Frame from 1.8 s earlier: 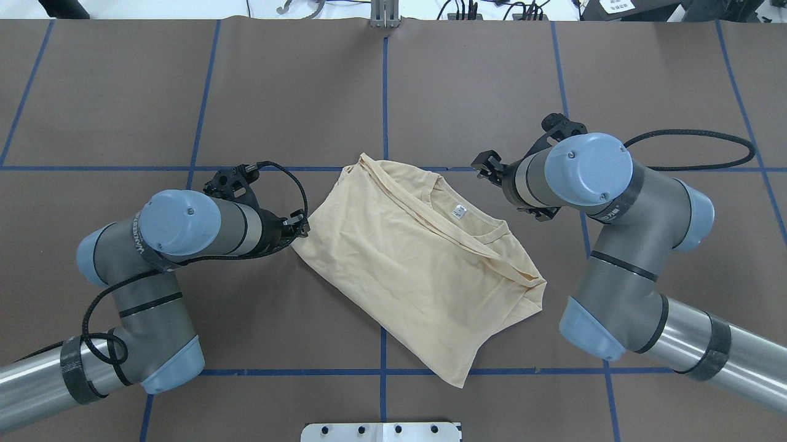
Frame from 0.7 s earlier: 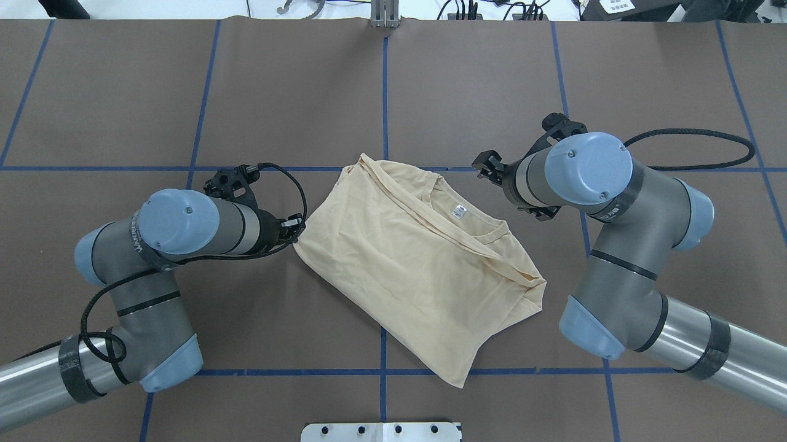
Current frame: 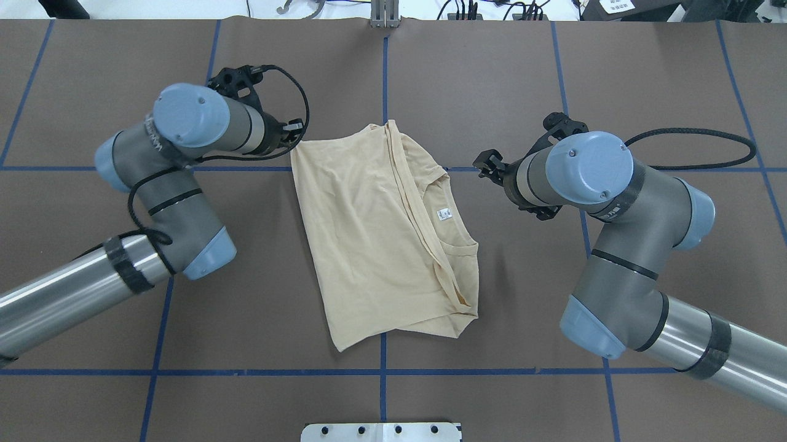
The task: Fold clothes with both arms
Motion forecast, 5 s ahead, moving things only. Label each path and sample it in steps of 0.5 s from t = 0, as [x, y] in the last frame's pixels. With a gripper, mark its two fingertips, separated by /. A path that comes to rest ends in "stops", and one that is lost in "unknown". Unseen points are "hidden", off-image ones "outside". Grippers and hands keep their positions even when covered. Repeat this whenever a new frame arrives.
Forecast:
cream T-shirt: [380, 235] [372, 218] stops
robot's left gripper: [293, 141]/[294, 141] [308, 90]/[319, 87] [267, 96]/[287, 91] [246, 92]/[267, 88] [247, 94]/[268, 89] [248, 95]/[269, 90] [248, 94]/[270, 89] [249, 94]/[270, 88] [248, 93]/[270, 88] [249, 93]/[270, 88] [266, 133]/[285, 122]
robot's right gripper: [484, 175]/[521, 204] [474, 174]/[511, 203] [432, 205]/[470, 232] [403, 256]/[444, 278] [399, 278]/[438, 302] [403, 281]/[439, 309] [406, 286]/[441, 317] [408, 294]/[440, 322] [417, 300]/[429, 311] [423, 302]/[424, 304] [429, 306]/[431, 307]

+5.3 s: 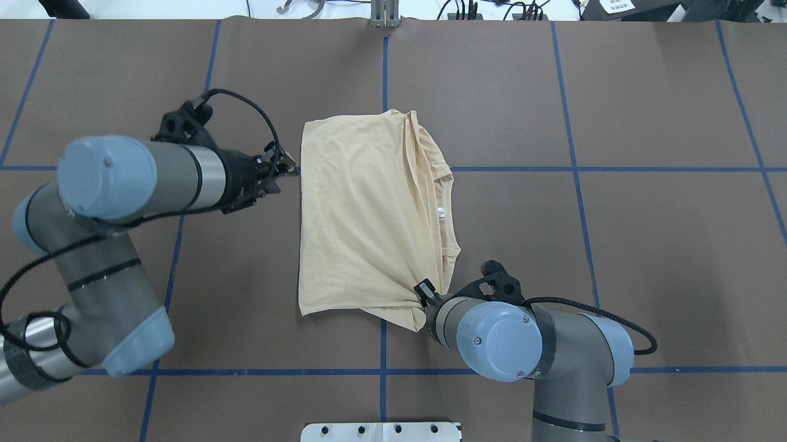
cream T-shirt: [374, 217] [374, 219] [376, 219] [376, 220] [376, 220] [376, 220] [377, 224] [377, 228] [376, 215] [376, 202] [376, 194]
robot's left gripper: [279, 184]/[296, 169] [290, 266]/[306, 249] [294, 307]/[311, 290] [299, 320]/[316, 304] [303, 326]/[318, 312] [312, 318]/[313, 317] [322, 318]/[323, 317] [316, 286]/[316, 285] [304, 203]/[304, 203] [299, 161]/[299, 161] [303, 143]/[303, 143]
robot's right gripper: [430, 310]/[431, 312] [432, 313]/[433, 315] [434, 314]/[434, 316] [432, 314]/[433, 315] [432, 314]/[433, 315] [432, 314]/[433, 315] [441, 314]/[441, 315] [441, 282]/[441, 283] [443, 203]/[443, 204] [425, 162]/[425, 164] [419, 137]/[420, 138]

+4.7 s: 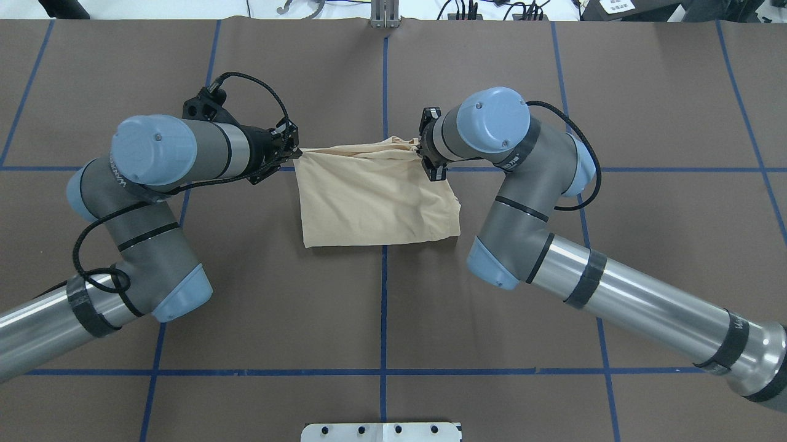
robot's left gripper: [299, 152]/[299, 151] [301, 135]/[302, 134] [264, 111]/[285, 91] [204, 87]/[241, 71] [79, 70]/[120, 79] outside outside outside outside outside outside
robot's right gripper: [420, 150]/[420, 151] [419, 128]/[419, 131] [447, 54]/[453, 93] [528, 42]/[553, 77] [675, 45]/[716, 60] outside outside outside outside outside outside

